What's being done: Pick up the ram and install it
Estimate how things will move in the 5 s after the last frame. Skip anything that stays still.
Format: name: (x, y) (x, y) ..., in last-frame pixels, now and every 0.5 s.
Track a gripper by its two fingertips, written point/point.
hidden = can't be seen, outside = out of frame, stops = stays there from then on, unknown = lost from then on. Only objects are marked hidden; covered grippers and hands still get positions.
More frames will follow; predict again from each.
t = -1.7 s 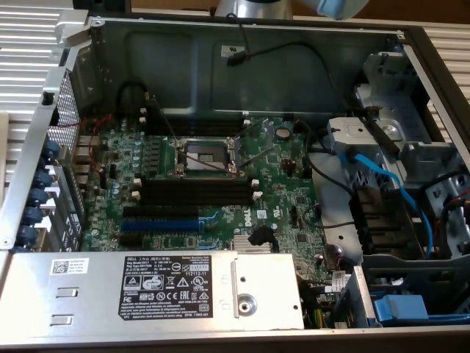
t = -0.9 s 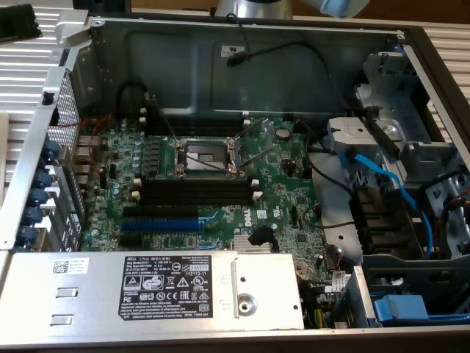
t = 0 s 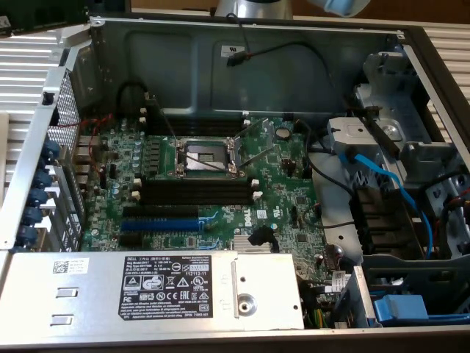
green RAM stick: (40, 15) (51, 15) (65, 14) (86, 16) (99, 16) (107, 16) (115, 17) (123, 17) (122, 14) (119, 11) (121, 16)
gripper: outside outside outside outside outside (111, 0)/(111, 2) (117, 3)/(118, 4) (121, 0)/(122, 2) outside outside outside/(116, 1)

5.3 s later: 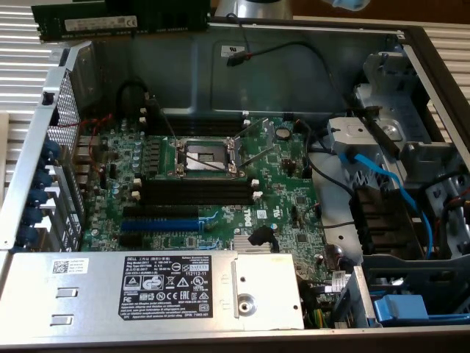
green RAM stick: (122, 19) (138, 18) (154, 18) (170, 17) (186, 16) (189, 16) (189, 18) (189, 25) (192, 34) (203, 42) (214, 50)
gripper: (124, 5)/(124, 6) (144, 3)/(145, 5) (168, 1)/(168, 2) outside/(184, 1) (187, 0)/(187, 1) (186, 1)/(186, 2) (185, 5)/(185, 6) (185, 13)/(185, 14) (189, 22)/(189, 23) (210, 31)/(210, 32) (211, 39)/(211, 40)

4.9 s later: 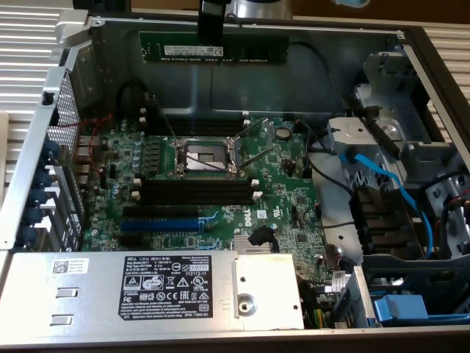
green RAM stick: (214, 48) (214, 57) (213, 65) (212, 73) (211, 81) (211, 84) (212, 87) (208, 93) (204, 97) (201, 99) (201, 99)
gripper: (211, 37)/(211, 39) (210, 46)/(210, 48) (210, 55)/(210, 56) (210, 64)/(209, 65) (208, 71)/(208, 72) (209, 72)/(209, 73) (209, 77)/(209, 78) (205, 84)/(205, 85) (199, 87)/(199, 89) stops

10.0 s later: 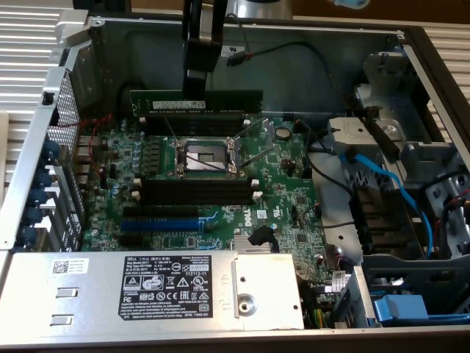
green RAM stick: (196, 102) (196, 102) (195, 102) (193, 102) (195, 106) (196, 109) (195, 113) (196, 117) (198, 123) (201, 129) (201, 136)
gripper: (194, 92)/(194, 93) (194, 92)/(194, 93) (192, 92)/(192, 93) (190, 92)/(190, 93) (194, 95)/(194, 97) (194, 101)/(194, 103) (194, 103)/(194, 104) (194, 107)/(194, 109) (198, 113)/(198, 115) (199, 120)/(199, 121) (199, 128)/(199, 129)

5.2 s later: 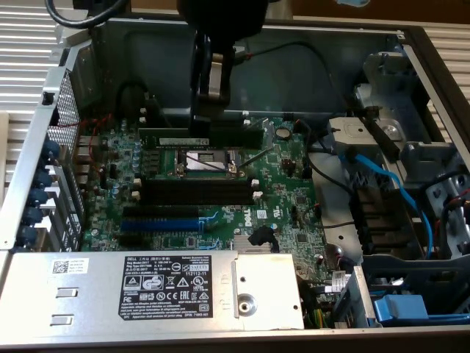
green RAM stick: (201, 138) (202, 146) (202, 152) (202, 158) (201, 164) (200, 167) (200, 169) (200, 172) stops
gripper: (199, 131)/(199, 132) (199, 139)/(199, 140) (200, 145)/(200, 146) (200, 150)/(200, 151) (200, 156)/(200, 157) (198, 161)/(198, 162) (197, 163)/(197, 165) stops

